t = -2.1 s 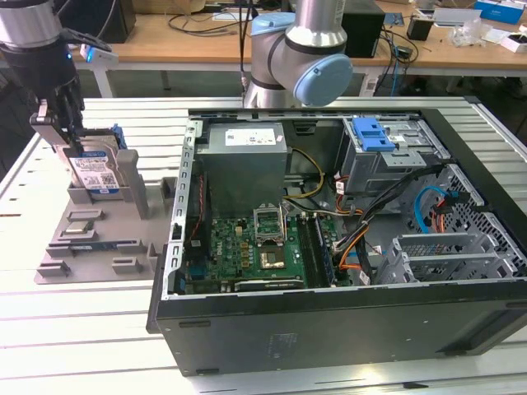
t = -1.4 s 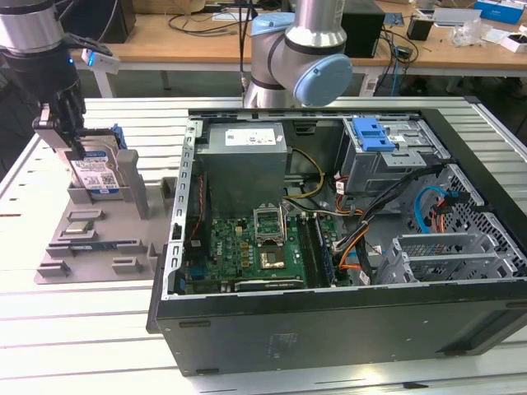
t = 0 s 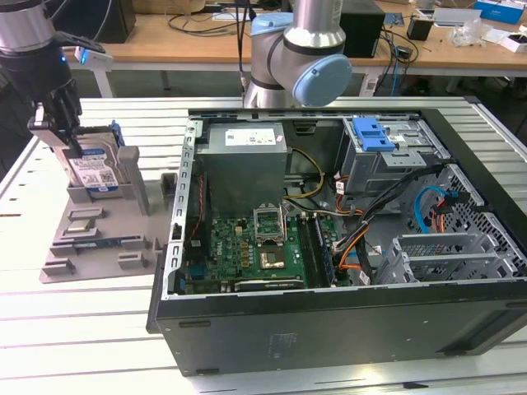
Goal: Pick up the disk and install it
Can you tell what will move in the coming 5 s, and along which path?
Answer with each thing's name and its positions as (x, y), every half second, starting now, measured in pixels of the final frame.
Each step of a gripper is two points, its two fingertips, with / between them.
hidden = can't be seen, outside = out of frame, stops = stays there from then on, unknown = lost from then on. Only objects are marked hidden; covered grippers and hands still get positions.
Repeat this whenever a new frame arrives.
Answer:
hard disk in blue caddy: (94, 163) (89, 153) (86, 145) (83, 138) (81, 132) (78, 126) (75, 118) (71, 108) (68, 98) (64, 89) (61, 80)
black robot gripper: (73, 156)/(77, 149) (69, 146)/(72, 139) (65, 137)/(68, 130) (62, 130)/(65, 122) (59, 123)/(62, 115) (56, 116)/(59, 109) (51, 107)/(55, 100) (47, 96)/(50, 89) (42, 86)/(46, 78) (37, 75)/(41, 67) (32, 64)/(36, 57)

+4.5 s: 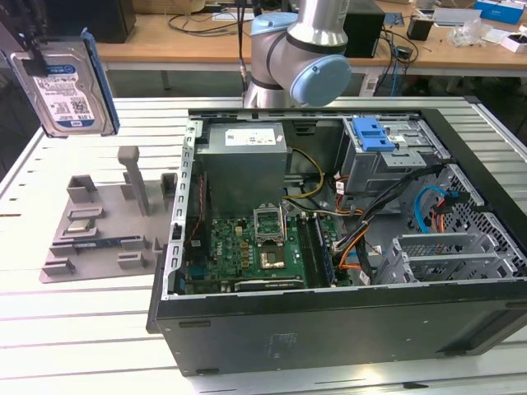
hard disk in blue caddy: (64, 89) (61, 80) (57, 70) (54, 61) (50, 51) (47, 40) (44, 31) (41, 23) (38, 17) (36, 10) (35, 6)
black robot gripper: (37, 75)/(41, 67) (32, 64)/(36, 57) (27, 53)/(32, 46) (22, 42)/(27, 35) (17, 30)/(22, 23) (12, 14)/(17, 8) outside outside outside outside outside

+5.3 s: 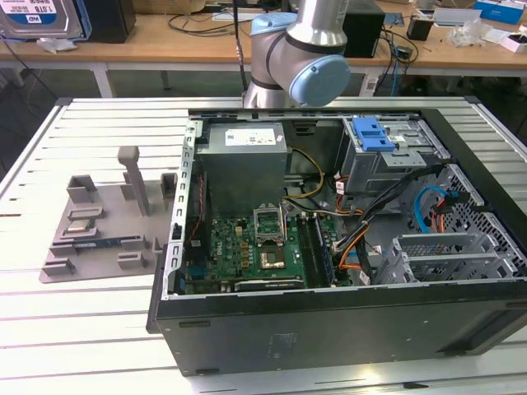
hard disk in blue caddy: (35, 4) (36, 5) (46, 5) (72, 5) (98, 5) (123, 6) (147, 6) (170, 6) (192, 6) (215, 7) (231, 9)

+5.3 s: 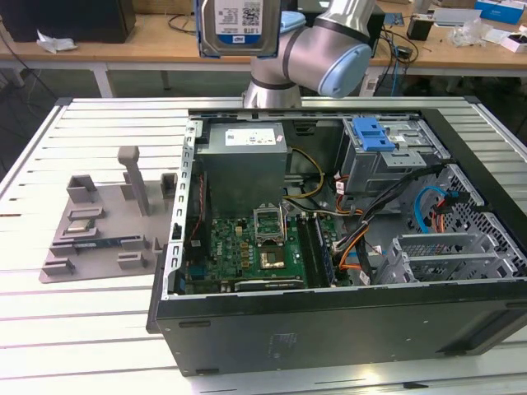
hard disk in blue caddy: (239, 11) (253, 12) (264, 16) (270, 24) (275, 32) (280, 40) (283, 46) (286, 50) (288, 54) (293, 60) (298, 66)
black robot gripper: outside outside outside outside outside (267, 7)/(267, 2) (269, 13)/(269, 6) (272, 18)/(272, 10) (274, 22)/(274, 14) (279, 28)/(278, 20) (283, 35)/(282, 26)

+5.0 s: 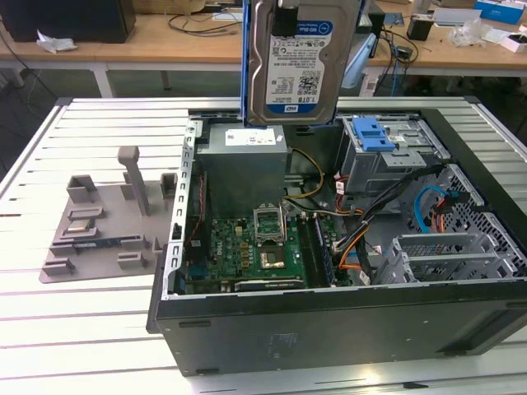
hard disk in blue caddy: (298, 66) (303, 71) (307, 77) (312, 82) (316, 87) (321, 93) (325, 98) (332, 107) (339, 116) (350, 119) (361, 122)
black robot gripper: (283, 35)/(282, 26) (288, 41)/(287, 31) (292, 48)/(291, 37) (297, 55)/(296, 43) (301, 62)/(300, 50) (306, 69)/(304, 56) (310, 76)/(308, 63) (316, 87)/(314, 72) (322, 97)/(319, 82) (334, 103)/(330, 87) (347, 107)/(342, 91)

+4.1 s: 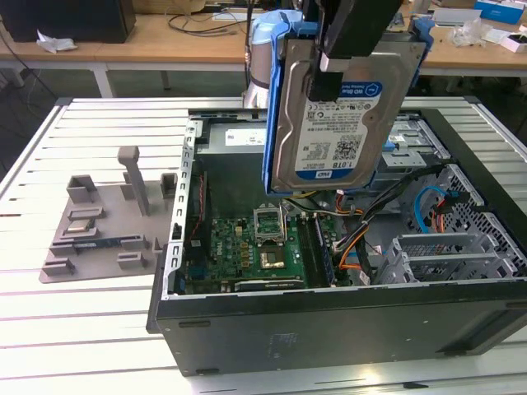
hard disk in blue caddy: (341, 118) (352, 120) (363, 122) (374, 124) (386, 126) (399, 128) (413, 131) (426, 134) (436, 137) (445, 140) (453, 142)
black robot gripper: (324, 100)/(320, 84) (336, 104)/(332, 88) (349, 108)/(344, 92) (362, 112)/(356, 96) (376, 115)/(369, 99) (391, 117)/(383, 101) (407, 121)/(398, 104) (420, 124)/(410, 108) (432, 128)/(421, 112) (441, 131)/(430, 114) (450, 133)/(438, 117)

